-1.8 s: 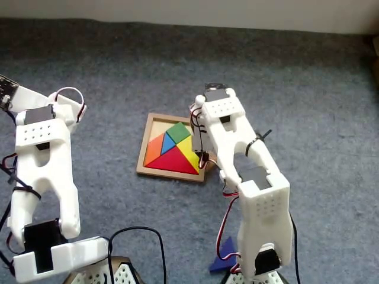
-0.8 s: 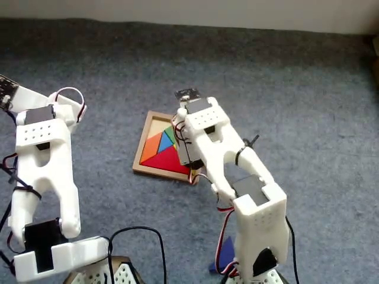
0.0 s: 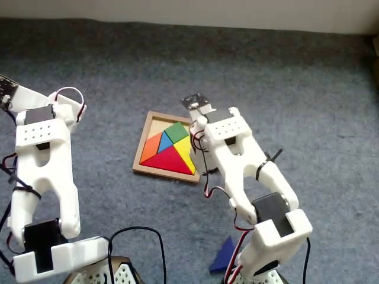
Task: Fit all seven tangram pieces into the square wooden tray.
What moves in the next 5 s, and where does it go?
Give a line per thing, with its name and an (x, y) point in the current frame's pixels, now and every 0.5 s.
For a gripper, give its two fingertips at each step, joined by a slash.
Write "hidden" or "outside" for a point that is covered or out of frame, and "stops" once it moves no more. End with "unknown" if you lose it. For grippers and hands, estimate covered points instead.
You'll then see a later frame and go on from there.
right gripper: (210, 167)/(226, 157) (209, 166)/(224, 156) (207, 167)/(222, 156) (209, 167)/(223, 155) (207, 166)/(221, 154) (209, 166)/(223, 154) (210, 163)/(224, 152) (211, 157)/(224, 147) (211, 161)/(222, 152) (210, 160)/(220, 151) (209, 151)/(218, 143)

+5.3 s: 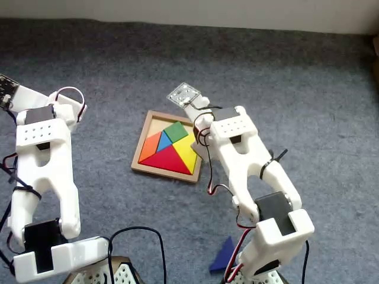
purple triangle: (226, 257) (226, 257) (226, 257) (226, 257) (226, 257) (226, 257) (224, 251) (221, 241) (217, 231) stops
left gripper: (62, 131)/(58, 128) (63, 131)/(59, 128) (63, 131)/(59, 128) (73, 131)/(68, 129) (96, 133)/(89, 132) (166, 178)/(154, 173) (210, 213)/(197, 205) (215, 221)/(206, 214) (221, 228)/(216, 224) (226, 239)/(213, 226) (228, 248)/(213, 228)
right gripper: (208, 146)/(217, 138) (198, 139)/(206, 130) (190, 131)/(198, 121) (207, 130)/(217, 121) (249, 133)/(260, 128) (286, 147)/(299, 146) (303, 158)/(315, 159) (306, 161)/(319, 163) (310, 164)/(323, 167) stops

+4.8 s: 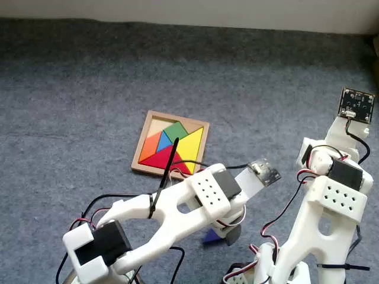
purple triangle: (216, 231) (217, 230) (215, 211) (187, 161) (172, 130) (168, 120) (163, 120) (158, 120) stops
left gripper: (229, 246)/(212, 227) (226, 241)/(213, 227) (223, 220)/(212, 208) (194, 160)/(180, 158) (176, 124)/(162, 129) (170, 114)/(158, 123) (163, 113)/(154, 124) (156, 113)/(149, 125) (140, 111)/(132, 123) (127, 111)/(117, 121) (142, 121)/(131, 128)

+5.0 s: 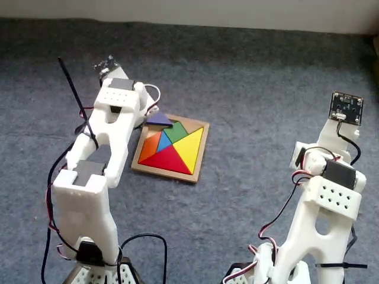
left gripper: (142, 121)/(131, 128) (142, 120)/(134, 125) (144, 124)/(138, 128) (147, 129)/(141, 131) (149, 127)/(144, 129) (150, 129)/(144, 131) (145, 133)/(139, 135) (137, 140)/(133, 141) (130, 147)/(126, 147) (113, 169)/(108, 170) (105, 195)/(100, 195)
right gripper: (305, 166)/(317, 169) (305, 166)/(317, 169) (304, 167)/(316, 170) (303, 168)/(315, 170) (295, 166)/(308, 168) (282, 165)/(294, 166) (268, 167)/(278, 167) (253, 168)/(262, 168) (238, 170)/(246, 170) (233, 191)/(240, 190) (241, 202)/(248, 201)

